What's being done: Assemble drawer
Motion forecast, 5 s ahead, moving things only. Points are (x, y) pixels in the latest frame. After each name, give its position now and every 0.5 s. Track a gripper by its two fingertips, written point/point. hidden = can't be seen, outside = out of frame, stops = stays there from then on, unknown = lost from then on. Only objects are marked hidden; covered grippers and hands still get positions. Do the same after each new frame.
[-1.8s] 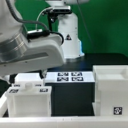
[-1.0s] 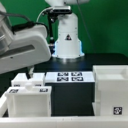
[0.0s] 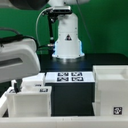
white drawer tray with knob: (29, 103) (29, 103) (29, 103) (29, 103) (29, 102) (31, 102) (32, 101) (38, 81) (37, 85) (34, 88) (29, 96)
gripper: outside/(15, 91) outside/(16, 93) outside/(20, 98) outside/(20, 102) (0, 105)/(24, 103) (10, 105)/(14, 104) (11, 104)/(13, 104) (16, 85)/(18, 84) (14, 88)/(16, 87) (9, 87)/(11, 86) (9, 88)/(10, 88)

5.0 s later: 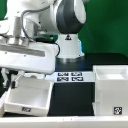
white drawer tray with knob: (29, 96) (46, 96) (62, 96) (53, 94) (40, 92) (34, 92) (39, 93) (45, 93) (47, 93) (45, 91) (38, 98)
gripper: (9, 88)/(10, 88) (18, 85)/(19, 85) (42, 85)/(43, 85) (24, 79)/(26, 79) (22, 82)/(24, 82) (16, 82)/(18, 82) (21, 83)/(22, 84) (27, 83)/(28, 83) (30, 82)/(32, 83) (29, 83)/(31, 83) (21, 96)/(23, 97)

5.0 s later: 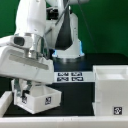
white drawer tray with knob: (38, 98) (41, 100) (41, 103) stops
gripper: (21, 96)/(23, 97) (25, 98)/(26, 98) (20, 97)/(31, 98) (13, 94)/(29, 94) (12, 97)/(28, 94) (10, 100)/(28, 92) (19, 104)/(38, 94) (18, 108)/(38, 98) (23, 108)/(42, 99) (31, 94)/(50, 86) (39, 94)/(57, 86)

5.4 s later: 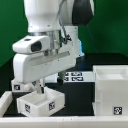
white drawer tray with knob: (41, 103) (41, 103) (41, 103) (45, 99) (51, 99) (56, 98) (62, 98) (71, 100) (80, 102) (84, 103) (85, 104)
gripper: (42, 93)/(58, 86) (46, 101)/(61, 94) (51, 98)/(55, 96) (54, 93)/(54, 93) (52, 92)/(52, 92) (63, 91)/(63, 91) (65, 93)/(65, 93) (71, 94)/(71, 93) (77, 97)/(77, 96) (81, 97)/(81, 97) (82, 98)/(82, 98)

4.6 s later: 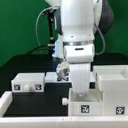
white drawer tray with knob: (85, 103) (85, 104) (85, 104) (84, 104) (83, 104) (81, 104) (77, 105) (76, 105) (80, 104) (84, 105) (84, 104)
gripper: (81, 97)/(81, 97) (83, 98)/(83, 98) (81, 99)/(81, 98) (82, 99)/(82, 99) (82, 100)/(82, 100) (77, 99)/(77, 99) (75, 98)/(75, 97) (73, 98)/(73, 97) (80, 97)/(80, 97) (79, 98)/(79, 97) (76, 98)/(76, 97)

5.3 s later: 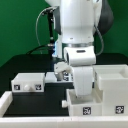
gripper: (79, 98)/(79, 97) (80, 98)/(80, 97) (82, 98)/(82, 97) (81, 98)/(81, 98) (81, 98)/(81, 98) (81, 96)/(81, 96) (82, 98)/(82, 98) (81, 98)/(81, 97) stops

